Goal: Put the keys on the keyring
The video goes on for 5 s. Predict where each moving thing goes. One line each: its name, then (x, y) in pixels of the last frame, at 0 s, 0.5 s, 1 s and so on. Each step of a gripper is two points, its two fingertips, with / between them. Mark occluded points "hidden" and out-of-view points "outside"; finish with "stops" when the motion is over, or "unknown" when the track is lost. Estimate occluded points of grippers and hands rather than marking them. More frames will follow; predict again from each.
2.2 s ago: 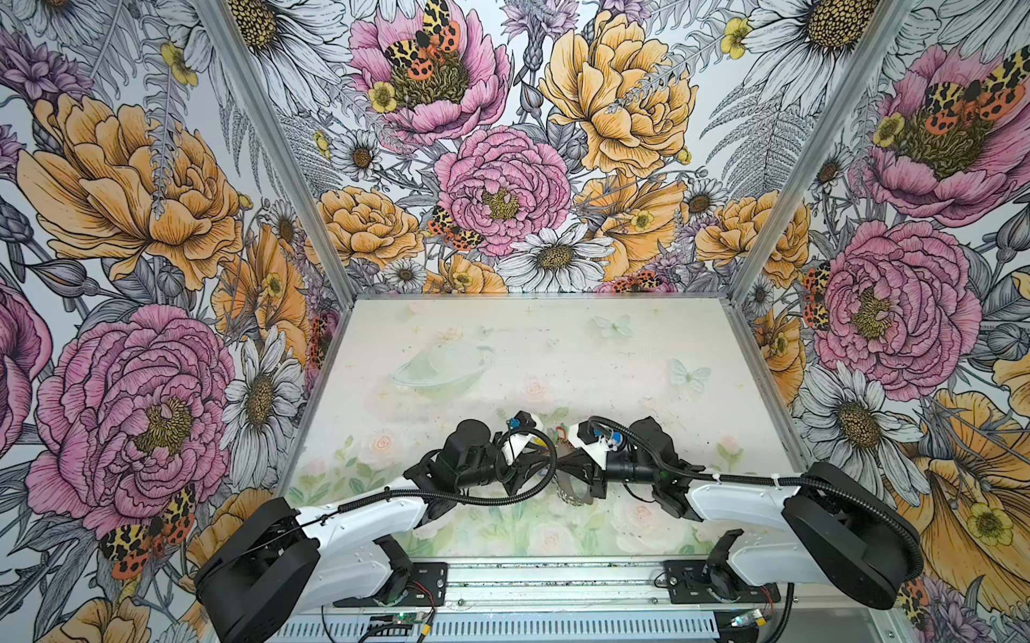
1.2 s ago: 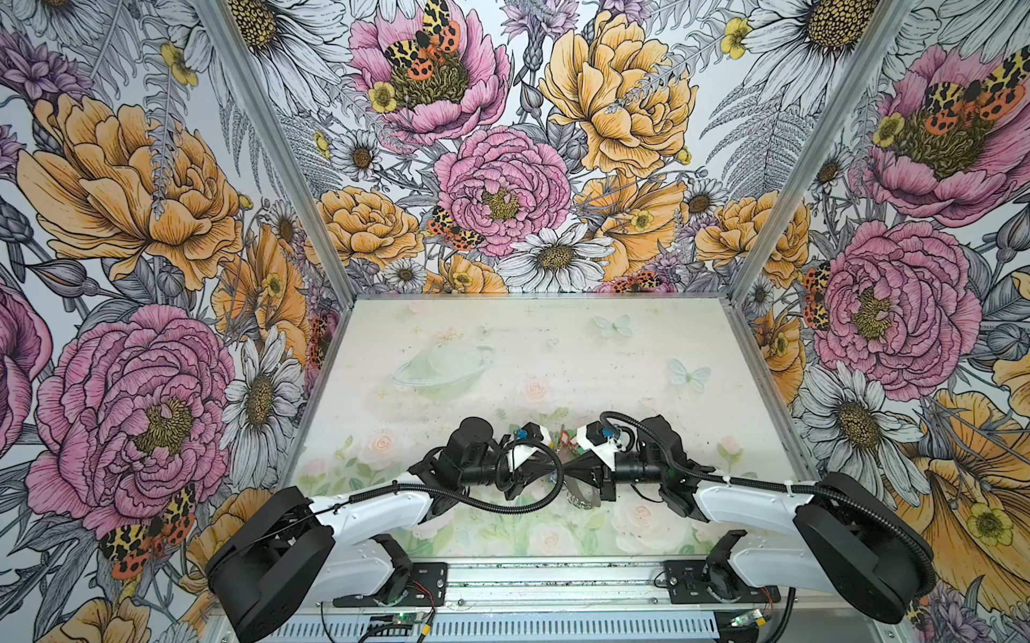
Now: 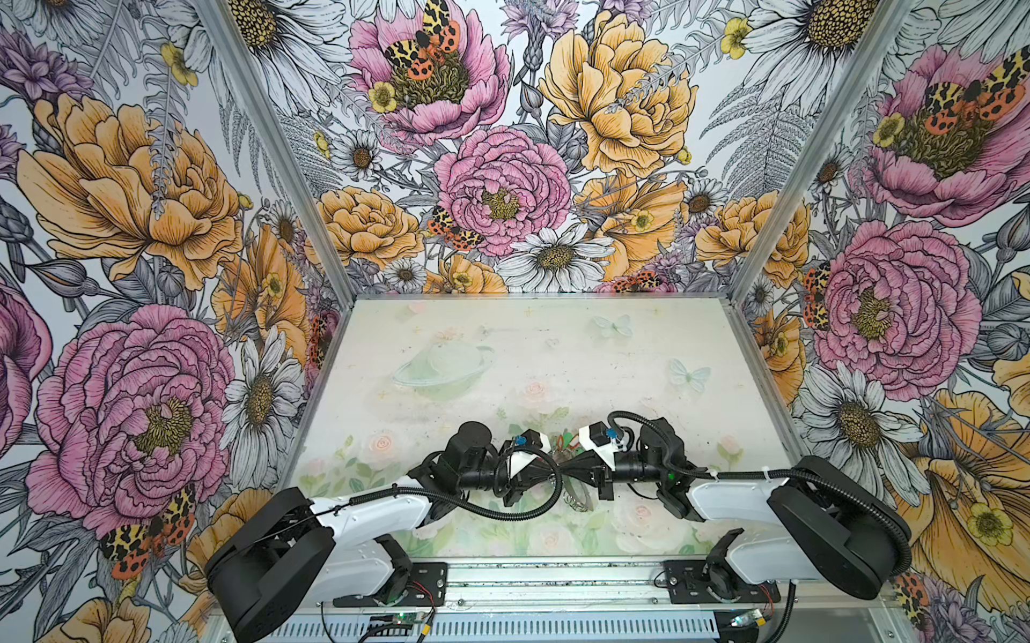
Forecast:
key with green tag: (571, 458) (568, 460) (565, 469) (562, 477) hidden hidden hidden hidden hidden (563, 482) (563, 482)
robot's left gripper: (554, 472)/(555, 475) (553, 473)/(553, 474) (552, 473)/(553, 474) (551, 470)/(551, 471) (550, 463)/(550, 464) (549, 466)/(550, 467) (553, 474)/(554, 474) (556, 483)/(556, 484) (556, 487)/(556, 487) (554, 476)/(556, 488) (542, 452)/(547, 469)

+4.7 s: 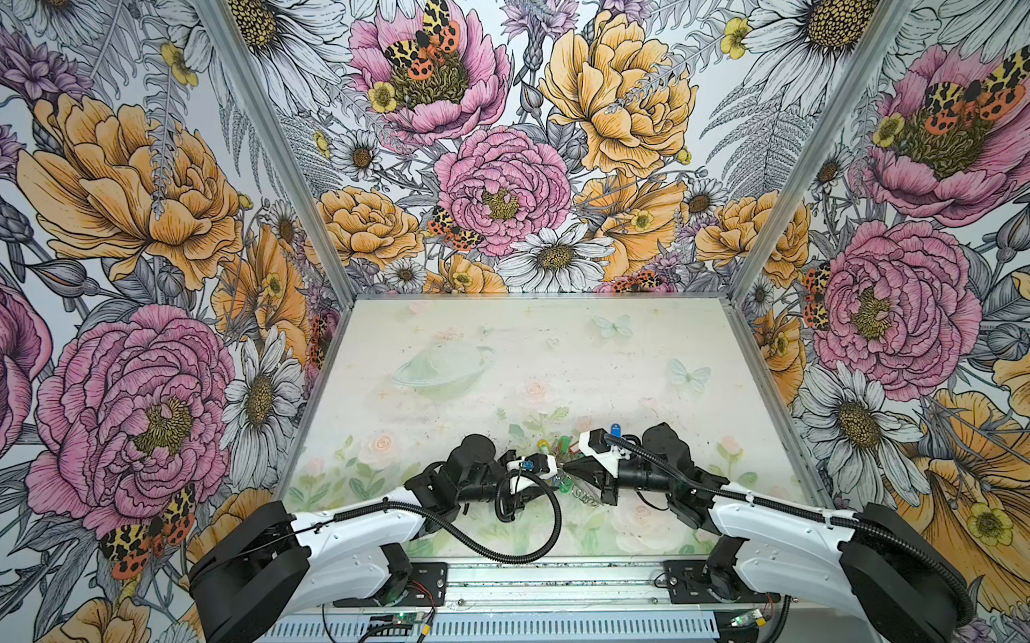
key with green tag: (563, 482) (562, 481) (562, 481) (562, 483) (562, 485) (564, 484) (567, 484) (568, 484) hidden hidden (595, 445)
robot's left gripper: (554, 472)/(557, 488) (541, 450)/(546, 464) (544, 459)/(549, 475) (545, 457)/(551, 473) (550, 461)/(554, 474) (556, 470)/(557, 476) (557, 476)/(557, 477) (554, 474)/(554, 474) (561, 477)/(561, 477) (556, 480)/(557, 481) (549, 467)/(550, 467)
robot's right gripper: (563, 467)/(564, 467) (564, 469)/(564, 468) (564, 470)/(564, 469) (564, 471)/(564, 470) (563, 471)/(563, 471) (562, 474)/(562, 473) (562, 474)/(562, 473) (567, 470)/(575, 448) (576, 464)/(588, 449) (599, 436)/(614, 432) (619, 435)/(632, 438)

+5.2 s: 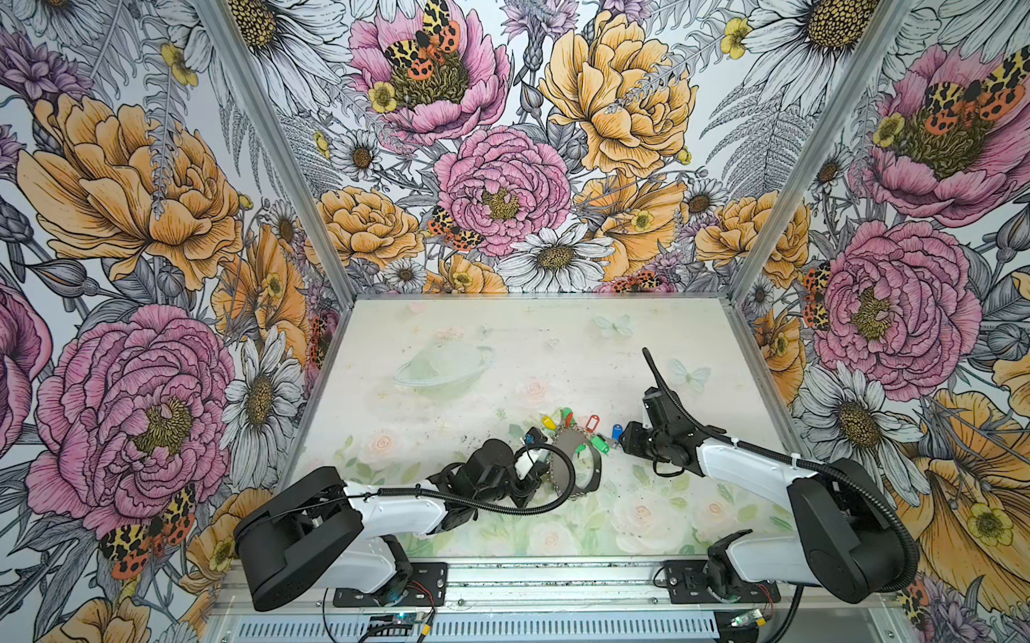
robot's right gripper: (620, 439)/(633, 442) (619, 441)/(627, 445) (615, 439)/(618, 441) (609, 433)/(617, 435) (610, 443)/(621, 443) (611, 439)/(619, 438) (606, 439)/(618, 437) (604, 442)/(617, 440) (607, 442)/(612, 441) (612, 437)/(613, 437) (612, 434)/(615, 433)

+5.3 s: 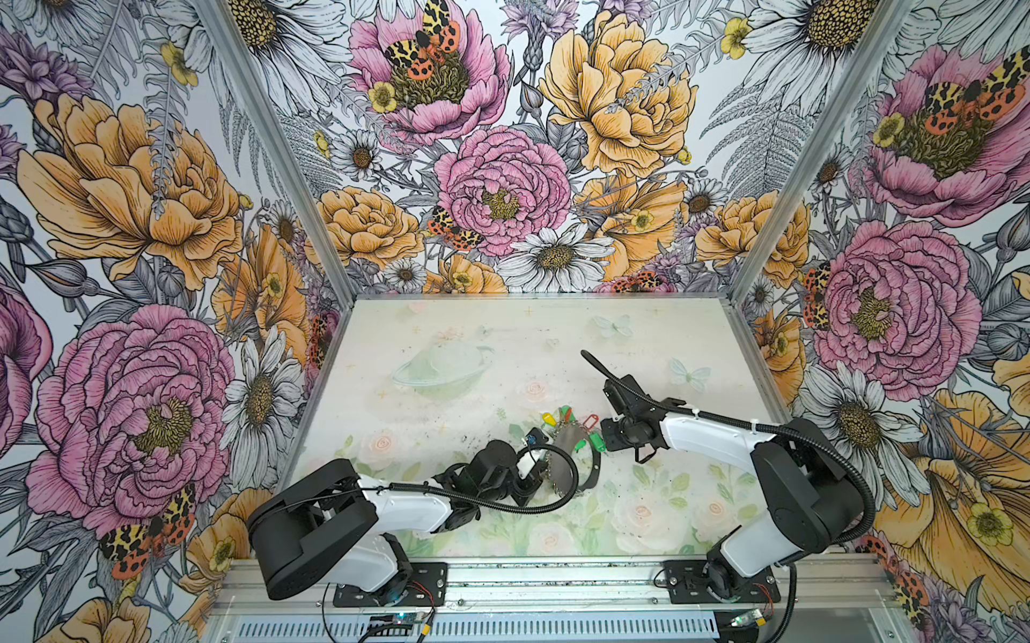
metal keyring holder with tags: (571, 460) (571, 460) (571, 461) (573, 464) (577, 472) (580, 481) (581, 484) stops
robot's left gripper: (546, 466)/(546, 466) (546, 466)/(546, 466) (550, 458)/(550, 458) (549, 468)/(549, 468) (552, 472)/(552, 472) (554, 480)/(554, 481) (555, 484)/(555, 484) (554, 484)/(554, 484) (554, 486)/(554, 487) stops
robot's right gripper: (611, 435)/(615, 435) (613, 435)/(614, 435) (600, 417)/(600, 417) (581, 454)/(581, 453) (571, 461)/(572, 460) (568, 474)/(568, 473) (567, 479)/(567, 479) stops

